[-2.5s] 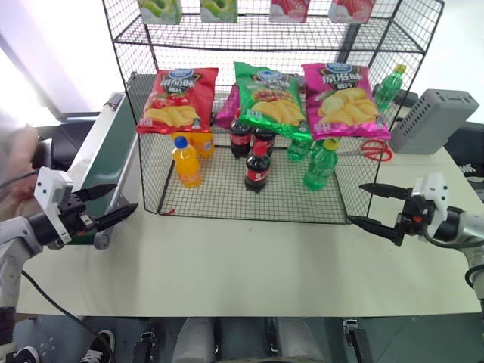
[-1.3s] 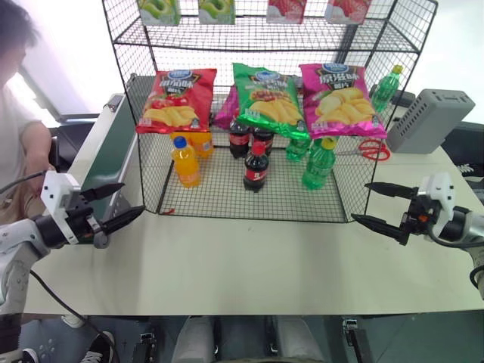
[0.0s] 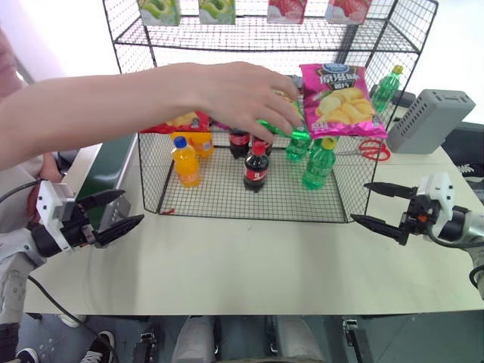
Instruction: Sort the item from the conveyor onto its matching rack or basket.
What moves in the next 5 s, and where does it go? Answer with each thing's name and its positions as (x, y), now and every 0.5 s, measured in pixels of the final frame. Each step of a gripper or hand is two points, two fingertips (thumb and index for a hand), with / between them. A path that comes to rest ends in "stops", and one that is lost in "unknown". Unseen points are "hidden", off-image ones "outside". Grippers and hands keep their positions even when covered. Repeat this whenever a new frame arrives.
pink chip bag: (342, 101) (355, 92) (371, 80) (141, 40) (19, 82) (62, 83) (106, 85) (132, 85) stops
right gripper: (363, 185)/(350, 215) (362, 185)/(349, 215) (361, 186)/(348, 216) (359, 185)/(346, 215) (356, 184)/(344, 215) (353, 183)/(342, 214) (350, 183)/(339, 214) (346, 184)/(335, 215) stops
hand on the left: (64, 175)/(54, 194) (65, 174)/(56, 192) (67, 172)/(55, 190) (27, 116)/(52, 128) (11, 92)/(32, 113) (23, 114)/(41, 129) (35, 137)/(50, 146) (42, 155)/(54, 159) (47, 146)/(58, 150) (53, 151)/(63, 154) (55, 155)/(64, 160)
hand on the right: (272, 141)/(292, 134) (309, 109)/(321, 93) (340, 64)/(346, 33) outside (34, 83)/(48, 77) (55, 91)/(66, 86) (75, 99)/(84, 94) (94, 95)/(98, 89) (104, 102)/(110, 86) (106, 99)/(116, 84) (106, 98)/(115, 82)

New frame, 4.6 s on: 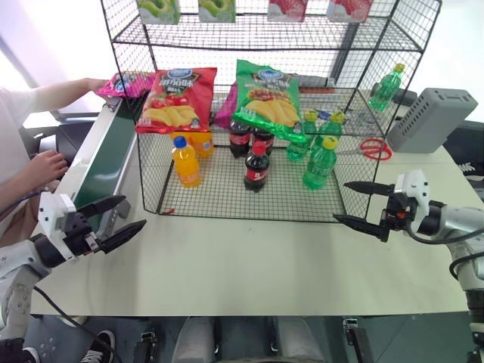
pink chip bag: (131, 85) (132, 83) (139, 81) (137, 83) (135, 83) (133, 86) (126, 96) (115, 117) (99, 145) (84, 173) (69, 200)
left gripper: (126, 197)/(147, 221) (126, 198)/(147, 222) (126, 198)/(147, 222) (126, 199)/(147, 223) (126, 199)/(147, 223) (124, 199)/(145, 223) (105, 202)/(130, 221) (57, 209)/(92, 219) (38, 221)/(78, 231) (20, 233)/(64, 243) (29, 225)/(55, 252)
right gripper: (343, 185)/(332, 215) (343, 185)/(332, 215) (343, 184)/(332, 215) (342, 184)/(331, 216) (342, 184)/(331, 216) (339, 184)/(329, 216) (323, 185)/(314, 219) (291, 190)/(286, 229) (277, 197)/(274, 236) (264, 203)/(261, 243) (255, 206)/(254, 247)
hand on the left: (54, 152)/(64, 156) (55, 156)/(64, 160) (56, 158)/(64, 162) (66, 147)/(75, 151) (112, 96)/(122, 98) (104, 98)/(115, 100) (74, 114)/(85, 118) (51, 150)/(60, 154) (48, 154)/(58, 156) (45, 157)/(55, 159) (42, 160)/(51, 162)
hand on the right: (107, 98)/(116, 83) (105, 93)/(114, 80) (103, 77)/(115, 73) (118, 79)/(141, 70) (118, 78)/(141, 71) (115, 77)/(138, 69) (104, 73)/(125, 55) outside outside outside outside

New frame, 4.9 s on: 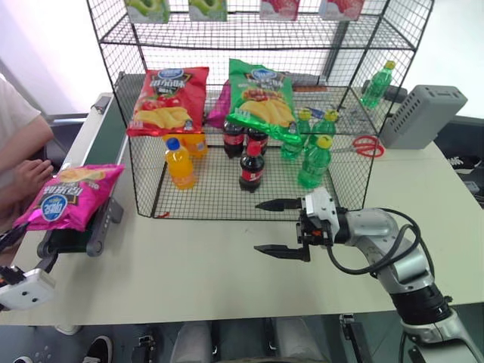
pink chip bag: (70, 197) (62, 211) (51, 199) (102, 232) (192, 233) (209, 231) (225, 229) (231, 221) (256, 154) (271, 140) (283, 129)
green chip bag: (263, 101) (263, 101) (263, 101) (265, 101) (268, 101) (269, 100) (270, 100) (270, 100) (273, 100) (293, 91) (318, 81)
left gripper: (29, 223)/(57, 254) (31, 232)/(48, 245) (15, 216)/(32, 222) (88, 238)/(82, 242) (172, 234)/(163, 231) (191, 231)/(182, 227) (210, 228)/(201, 224) (199, 221)/(185, 204) (174, 219)/(164, 203) (182, 214)/(170, 196) (188, 212)/(176, 193)
right gripper: (255, 206)/(253, 247) (257, 205)/(255, 245) (259, 203)/(257, 244) (276, 196)/(274, 233) (272, 228)/(283, 266) (263, 234)/(268, 260) (253, 239)/(254, 254) (256, 234)/(256, 247) (284, 174)/(279, 187) (312, 157)/(305, 172) (322, 139)/(314, 154)
hand on the left: (42, 160)/(51, 162) (42, 160)/(51, 162) (42, 160)/(52, 161) (45, 159)/(56, 160) (48, 157)/(59, 158) stops

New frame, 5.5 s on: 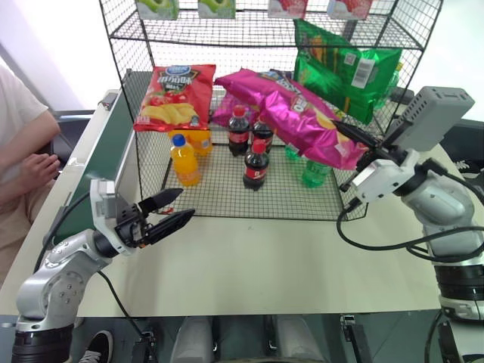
pink chip bag: (295, 117) (341, 130) (398, 145) (449, 91) (446, 78) (414, 90) (354, 109) (348, 86) (346, 79) (348, 88) (352, 93)
green chip bag: (343, 70) (343, 70) (343, 70) (343, 70) (343, 70) (333, 74) (308, 84) (298, 91) (293, 95) stops
left gripper: (195, 210)/(183, 190) (196, 209)/(185, 188) (197, 207)/(187, 186) (199, 207)/(189, 186) (198, 211)/(187, 190) (198, 211)/(187, 191) (198, 212)/(186, 193) (199, 210)/(187, 191) (202, 208)/(189, 188) (206, 205)/(193, 183) (210, 203)/(197, 178)
right gripper: (332, 121)/(324, 135) (373, 142)/(365, 156) (425, 168)/(417, 181) (451, 124)/(439, 136) (438, 119)/(426, 131) (409, 129)/(397, 140) (367, 149)/(355, 161) (358, 126)/(345, 136) (358, 118)/(346, 129) (367, 117)/(355, 129) (376, 115)/(364, 126)

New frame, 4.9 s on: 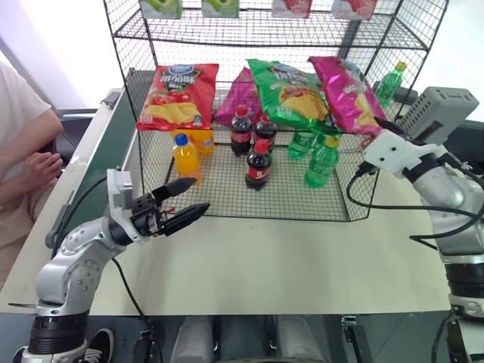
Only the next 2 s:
pink chip bag: (349, 95) (347, 86) (346, 84) (348, 87) (353, 90)
right gripper: (374, 117)/(362, 129) (370, 110)/(357, 121) (383, 91)/(355, 121) (370, 99)/(335, 132) (378, 91)/(344, 121)

